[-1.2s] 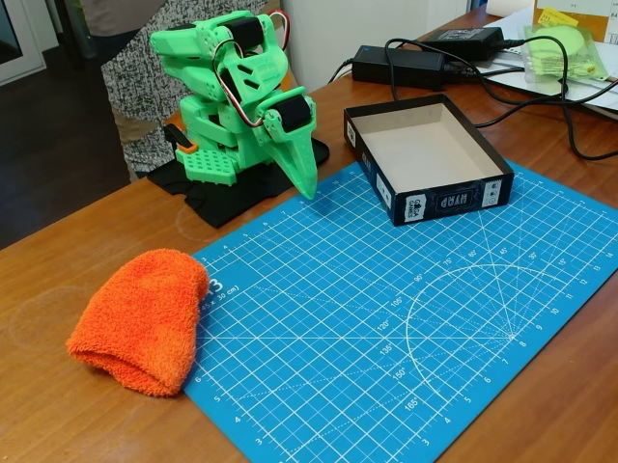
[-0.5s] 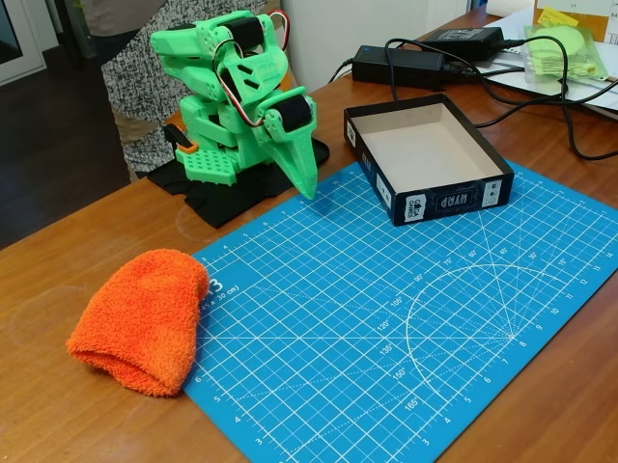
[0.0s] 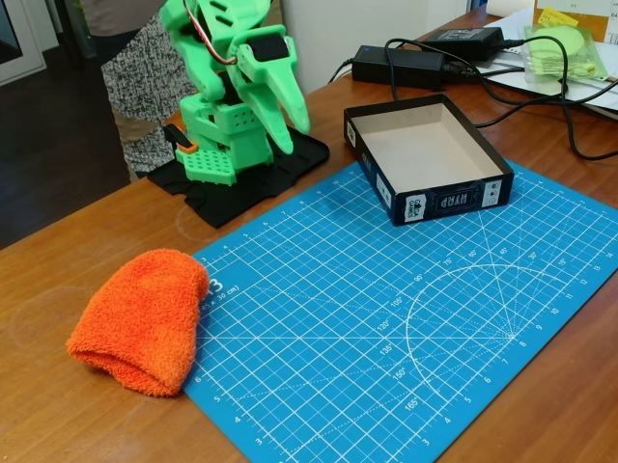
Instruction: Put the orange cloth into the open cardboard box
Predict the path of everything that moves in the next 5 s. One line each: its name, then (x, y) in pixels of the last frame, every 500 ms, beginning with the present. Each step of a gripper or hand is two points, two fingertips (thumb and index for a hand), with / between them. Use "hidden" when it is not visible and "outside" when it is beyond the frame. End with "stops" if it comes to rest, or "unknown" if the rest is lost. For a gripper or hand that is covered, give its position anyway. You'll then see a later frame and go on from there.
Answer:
orange cloth: (143, 323) (143, 323) (143, 323) (143, 323) (143, 323) (141, 329) (131, 334) (170, 262) (273, 148) (420, 98) (448, 114)
human hand: outside outside outside outside outside outside outside outside outside (29, 256)/(17, 241) (50, 254)/(39, 241)
gripper: (294, 155)/(305, 143) (212, 182)/(236, 192) (115, 200)/(147, 218) (51, 281)/(85, 304) (127, 285)/(170, 303) (126, 304)/(166, 325) (129, 328)/(163, 349) (122, 299)/(125, 301) (278, 144)/(282, 144) (432, 109)/(436, 108) (440, 110)/(443, 110)

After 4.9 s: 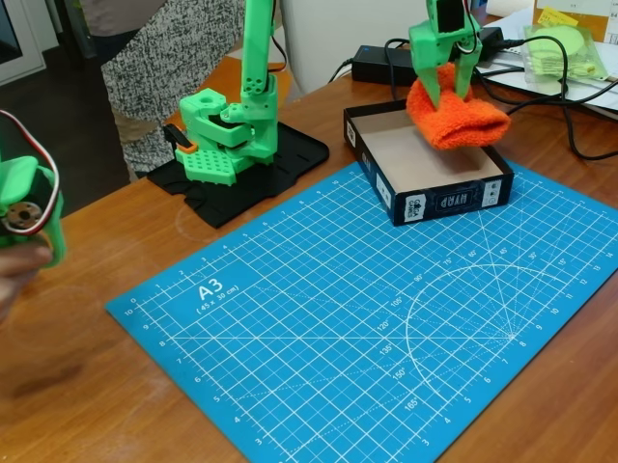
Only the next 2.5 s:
orange cloth: (454, 110) (426, 131) (425, 143) (424, 154) stops
human hand: (50, 254)/(39, 241) outside outside (19, 246)/(4, 232) (13, 245)/(2, 236) (6, 245)/(0, 239)
gripper: (443, 112)/(447, 111) (415, 131)/(418, 130) (408, 136)/(455, 136) (355, 88)/(400, 71) (308, 154)/(308, 154) (320, 190)/(320, 190)

